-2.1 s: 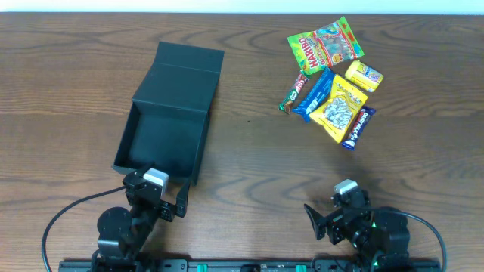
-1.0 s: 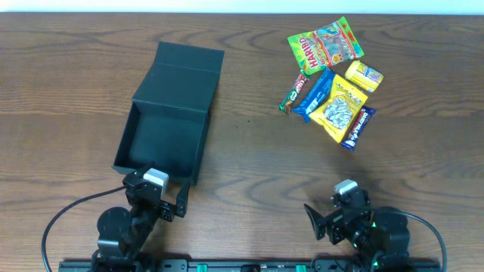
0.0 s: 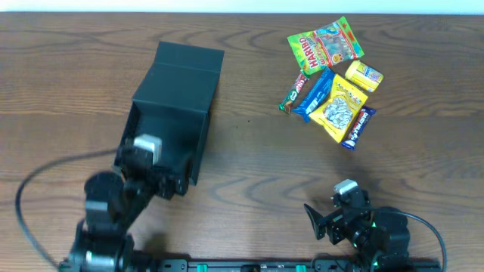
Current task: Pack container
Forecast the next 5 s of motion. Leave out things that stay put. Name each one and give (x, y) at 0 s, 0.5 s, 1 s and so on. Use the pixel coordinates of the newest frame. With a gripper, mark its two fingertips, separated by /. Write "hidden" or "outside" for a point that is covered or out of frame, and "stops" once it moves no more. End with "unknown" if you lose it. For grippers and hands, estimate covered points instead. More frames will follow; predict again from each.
dark box with hinged lid: (170, 113) (170, 113) (170, 113) (179, 109) (218, 107) (231, 103) (231, 107) (231, 107) (235, 107) (240, 108) (246, 109)
robot's left gripper: (156, 140)/(192, 151) (184, 137)/(215, 148) (188, 148)/(214, 155) (202, 147)/(203, 147) (245, 137)/(246, 136) (267, 129)/(269, 129) (259, 136)/(289, 130) (198, 122)/(239, 128) (180, 132)/(202, 136) (194, 133)/(198, 133) (215, 135)/(215, 135)

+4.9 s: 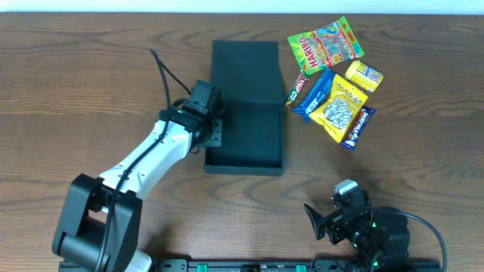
robot's left gripper: (210, 134)/(211, 134) (216, 137)/(216, 137) (215, 137)/(216, 137) (204, 137)/(224, 137) (191, 131)/(227, 132) (167, 160)/(208, 163) (160, 165)/(201, 172) (169, 166)/(209, 172) (179, 155)/(218, 161) (185, 142)/(222, 153) (190, 137)/(227, 148)
robot's right gripper: (306, 205)/(338, 187) (306, 205)/(338, 187) (306, 205)/(338, 187) (306, 205)/(338, 187) (306, 205)/(338, 187) (306, 205)/(338, 187) (301, 188)/(332, 165) (310, 174)/(324, 158) (293, 122)/(318, 115) (301, 27)/(335, 23) (311, 28)/(345, 31)

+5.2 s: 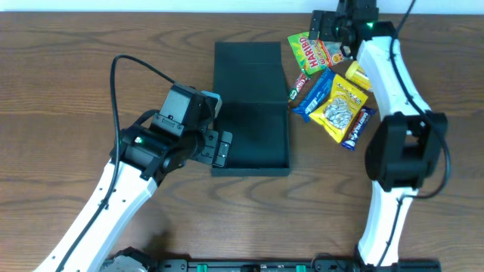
green Haribo bag: (325, 46) (325, 47) (326, 47) (327, 48) (330, 48) (333, 47) (335, 45) (337, 41) (315, 39) (262, 98) (250, 123)
robot's left gripper: (194, 133)/(230, 144) (197, 129)/(232, 141) (195, 128)/(231, 140) (195, 128)/(231, 140) (196, 127)/(231, 140) (197, 124)/(232, 137) (197, 124)/(232, 137) (190, 122)/(225, 134) (156, 128)/(197, 137) (133, 157)/(178, 166) (131, 168)/(175, 177)
robot's right gripper: (313, 22)/(347, 25) (310, 48)/(341, 50) (313, 52)/(328, 51) (318, 54)/(319, 54) (303, 45)/(334, 44) (310, 54)/(327, 53) (320, 54)/(321, 54) (323, 39)/(323, 39) (302, 35)/(302, 35) (249, 100)/(249, 100) (229, 126)/(229, 126)

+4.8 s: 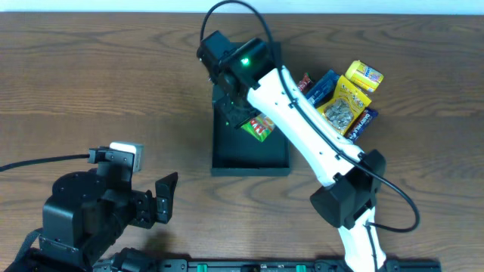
green Haribo bag: (255, 116) (244, 133) (250, 137) (251, 143) (249, 147) stops
robot's right gripper: (242, 116)/(242, 116) (229, 135)/(229, 135) (238, 134)/(238, 134) (236, 137)/(236, 137) (234, 136)/(252, 140) (239, 129)/(239, 129) (238, 138)/(238, 138) (240, 143)/(240, 143) (260, 127)/(260, 127) (266, 142)/(266, 142) (289, 82)/(298, 86)

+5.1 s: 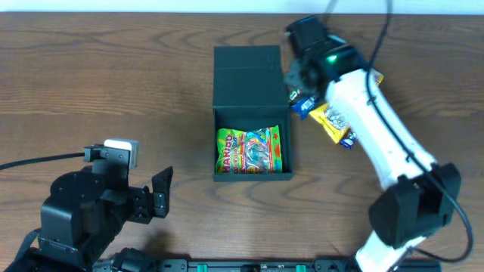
blue snack packet: (315, 94) (315, 94) (316, 93) (318, 92) (319, 90) (295, 78) (252, 84) (242, 108) (244, 120) (249, 122) (250, 122)
robot's right gripper: (304, 76)/(317, 83) (310, 77)/(322, 90) (303, 93)/(317, 107) (303, 100)/(316, 113) (305, 99)/(316, 107) (309, 54)/(321, 63) (257, 92)/(267, 83) (260, 132)/(263, 120) (261, 131)/(263, 119) (265, 133)/(267, 121) (268, 134)/(270, 122)

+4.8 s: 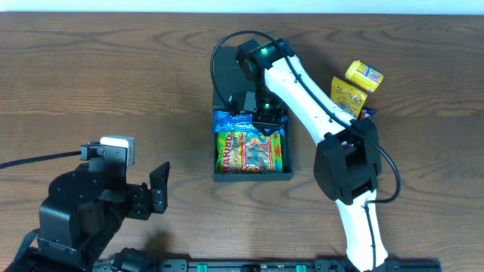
robot's right gripper: (267, 134)/(269, 122) (268, 134)/(270, 122) (267, 136)/(269, 124) (264, 125)/(268, 111) (264, 124)/(266, 117) (258, 128)/(262, 114) (254, 133)/(262, 108) (261, 112)/(261, 112) (319, 89)/(328, 89) (322, 100)/(348, 106) (335, 110)/(337, 111)

